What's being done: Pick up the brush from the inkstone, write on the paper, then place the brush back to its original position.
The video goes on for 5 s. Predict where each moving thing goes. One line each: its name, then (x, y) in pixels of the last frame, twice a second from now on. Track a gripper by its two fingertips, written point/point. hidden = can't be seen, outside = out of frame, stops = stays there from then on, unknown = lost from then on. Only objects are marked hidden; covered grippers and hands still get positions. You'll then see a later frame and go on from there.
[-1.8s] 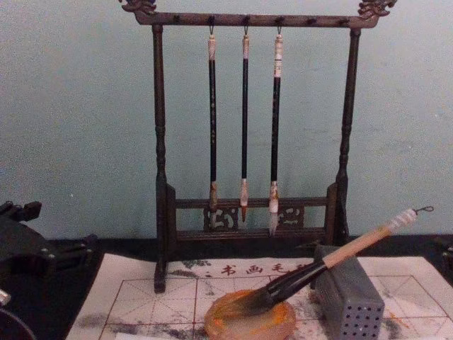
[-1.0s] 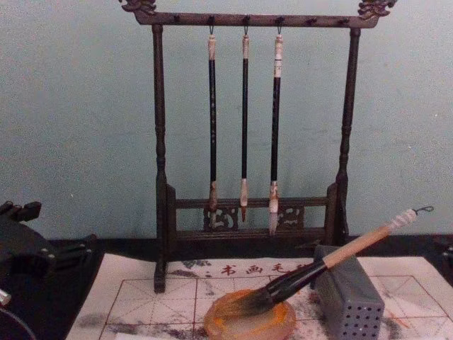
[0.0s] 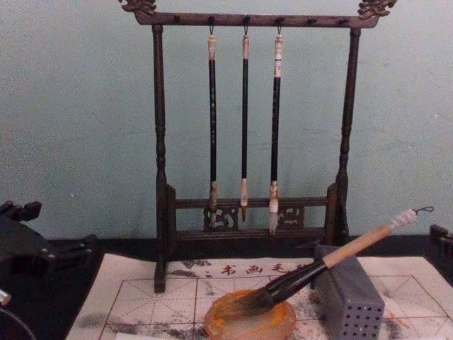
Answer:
robot's right gripper: (436, 229)/outside (421, 225)/outside (411, 211)/(447, 233) (394, 209)/(422, 241) (388, 205)/(408, 244) (376, 203)/(393, 244) (372, 204)/(388, 246) (372, 204)/(389, 245) (373, 204)/(389, 245) (373, 206)/(387, 242) (377, 216)/(384, 233)

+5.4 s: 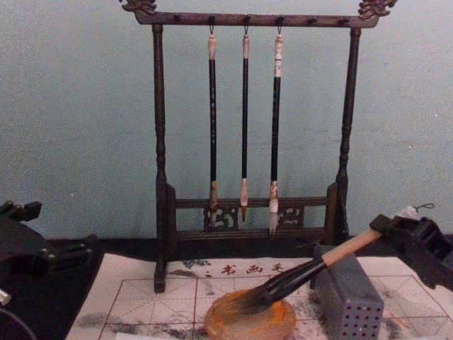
large calligraphy brush with wooden handle: (315, 266) (315, 266) (313, 256) (310, 241) (315, 255) (320, 269) (324, 283) (326, 298) (320, 307) (318, 312) (325, 311)
robot's right gripper: (380, 222)/(384, 230) (380, 222)/(384, 230) (381, 213)/(383, 221) (380, 192)/(382, 201) (378, 188)/(381, 196) (380, 192)/(383, 199) (382, 202)/(385, 208) (379, 211)/(382, 217) (373, 219)/(376, 224) (369, 224)/(373, 229) (376, 226)/(380, 231)

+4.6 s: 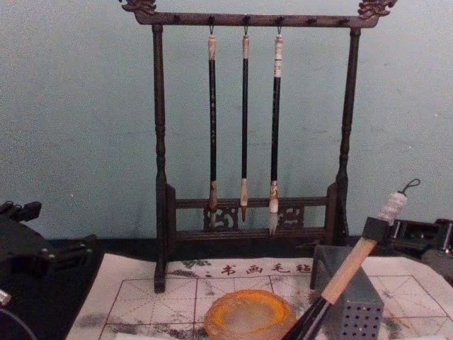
large calligraphy brush with wooden handle: (318, 313) (327, 310) (337, 307) (350, 302) (360, 287) (361, 274) (356, 263) (350, 248) (338, 248) (325, 252) (316, 257)
robot's right gripper: (370, 225)/(373, 230) (378, 226)/(381, 230) (388, 223)/(391, 228) (400, 220)/(404, 224) (413, 211)/(417, 216) (419, 192)/(423, 198) (419, 191)/(422, 197) (416, 182)/(419, 189) (400, 183)/(403, 190) (382, 195)/(386, 202) (377, 203)/(381, 210)

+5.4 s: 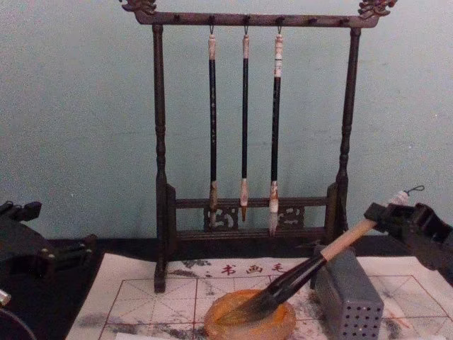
robot's right gripper: (374, 210)/(378, 217) (379, 217)/(383, 224) (381, 222)/(385, 229) (380, 222)/(384, 229) (376, 217)/(384, 233) (371, 208)/(389, 241) (372, 203)/(392, 240) (386, 219)/(415, 245) (415, 252)/outside (410, 260)/outside (410, 260)/outside

